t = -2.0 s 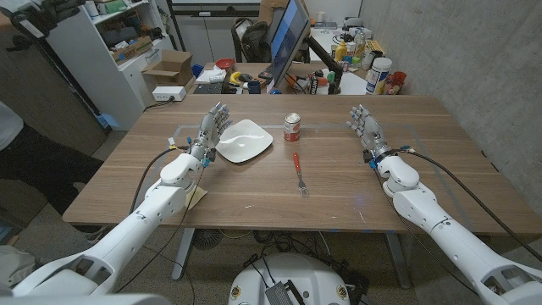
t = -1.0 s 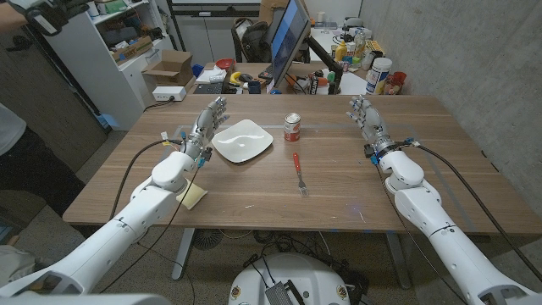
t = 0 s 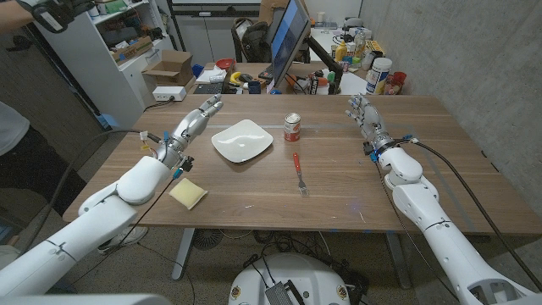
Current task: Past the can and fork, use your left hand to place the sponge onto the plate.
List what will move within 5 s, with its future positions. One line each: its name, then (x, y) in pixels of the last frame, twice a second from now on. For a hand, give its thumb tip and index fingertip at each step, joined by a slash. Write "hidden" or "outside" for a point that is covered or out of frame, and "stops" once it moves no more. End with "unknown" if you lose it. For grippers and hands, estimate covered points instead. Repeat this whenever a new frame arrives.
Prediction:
left robot hand: (222, 105)/(219, 95) (226, 115)/(220, 98) (225, 127)/(216, 102) (216, 137)/(203, 107) (206, 141)/(190, 109) (201, 144)/(185, 115) (201, 153)/(183, 125) (201, 161)/(181, 135) (206, 169)/(189, 144) (206, 176)/(191, 152) (206, 184)/(193, 160)
right robot hand: (346, 112)/(359, 94) (345, 109)/(358, 92) (344, 107)/(356, 89) (342, 106)/(354, 88) (339, 105)/(350, 88) (337, 104)/(348, 87) (335, 104)/(347, 87) stops

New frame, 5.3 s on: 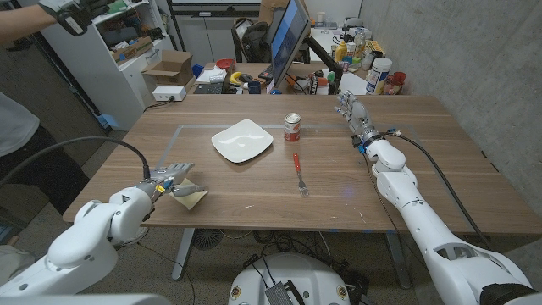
yellow sponge: (188, 193) (188, 193) (188, 193) (188, 193) (187, 192) (183, 190) (176, 185) (169, 180) (165, 169) (165, 159) (166, 154)
left robot hand: (207, 188)/(194, 164) (205, 198)/(194, 171) (204, 202)/(192, 175) (204, 200)/(192, 174) (203, 196)/(190, 175) (201, 192)/(185, 178) (191, 189)/(181, 175) (182, 186)/(178, 172) (178, 175)/(173, 161) (176, 165)/(174, 152) (177, 159)/(175, 147)

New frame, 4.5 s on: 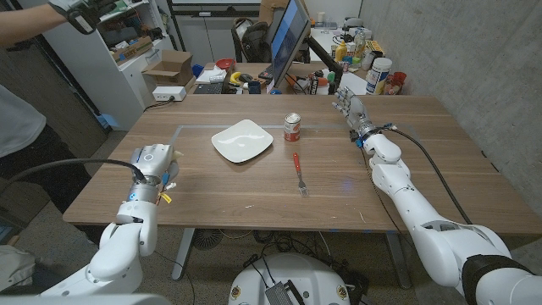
yellow sponge: (165, 159) (166, 154) (162, 150) (170, 141) (177, 133) (186, 126) (199, 123) (212, 120) (224, 119) (232, 123) (233, 128)
left robot hand: (176, 165)/(174, 152) (177, 159)/(175, 147) (173, 154)/(171, 142) (180, 146)/(179, 134) (187, 137)/(186, 125) (196, 130)/(195, 118) (208, 127)/(207, 115) (220, 124)/(220, 113) (232, 123)/(233, 112) (240, 127)/(241, 117) (241, 131)/(242, 121)

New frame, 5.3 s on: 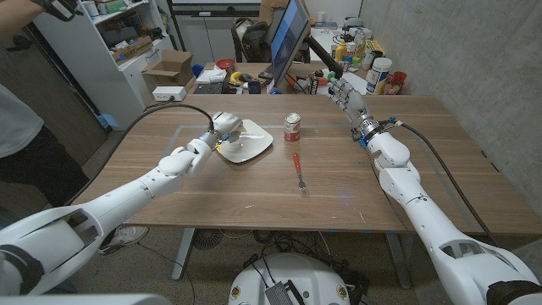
left robot hand: (240, 134)/(241, 123) (238, 136)/(240, 124) (237, 136)/(237, 122) (238, 135)/(233, 118) (239, 134)/(231, 113) (238, 130)/(227, 108) (239, 125)/(226, 102) (238, 119)/(225, 97) (238, 113)/(225, 93) (238, 107)/(224, 88) (237, 100)/(224, 82)

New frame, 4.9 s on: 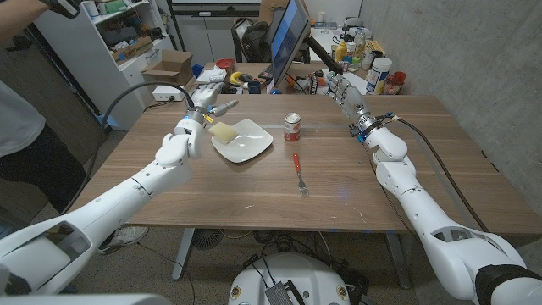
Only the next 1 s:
left robot hand: (237, 102)/(224, 83) (237, 96)/(225, 76) (235, 89)/(223, 72)

